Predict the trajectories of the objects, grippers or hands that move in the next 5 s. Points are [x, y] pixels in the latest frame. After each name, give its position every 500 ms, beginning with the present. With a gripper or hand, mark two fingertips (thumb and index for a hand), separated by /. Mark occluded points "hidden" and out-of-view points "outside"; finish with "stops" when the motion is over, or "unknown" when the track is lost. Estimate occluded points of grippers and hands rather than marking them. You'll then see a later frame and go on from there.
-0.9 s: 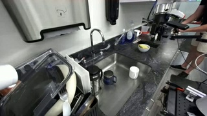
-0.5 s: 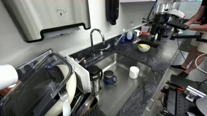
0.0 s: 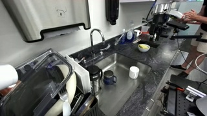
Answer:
white mug: [134, 72] [134, 72] [134, 72] [134, 72] [134, 72] [134, 72] [134, 73] [134, 73] [133, 73] [132, 72] [127, 75]
hand on the right: [186, 18]/[182, 20] [184, 15]/[181, 17] [185, 14]/[181, 16] [184, 15]/[181, 16] [184, 15]/[181, 15] [188, 15]/[185, 17] [191, 16]/[188, 18] [195, 14]/[192, 15] [196, 12]/[193, 14] [196, 13]/[193, 15] [195, 15]/[192, 16]
gripper: [156, 40]/[151, 41] [144, 46]/[142, 48] [138, 52]/[134, 56] [138, 54]/[134, 58] [140, 61]/[132, 63] [140, 69]/[130, 69] [140, 73]/[130, 73] [138, 76]/[130, 76] [135, 76]/[132, 76] [134, 75]/[133, 75] [130, 79]/[128, 79]

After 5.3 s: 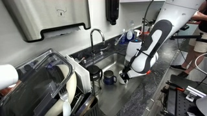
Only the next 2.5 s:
white mug: [123, 77] [119, 83] [117, 89] stops
hand on the right: [195, 16]/[191, 17] [196, 16]/[192, 18] [196, 16]/[193, 17] [197, 15]/[194, 17] [196, 18]/[193, 20] [195, 20]/[192, 23]
gripper: [126, 81]/[125, 82] [123, 88]/[122, 89] [123, 92]/[122, 94] [123, 93]/[123, 95] [124, 91]/[123, 97] [126, 83]/[122, 91]

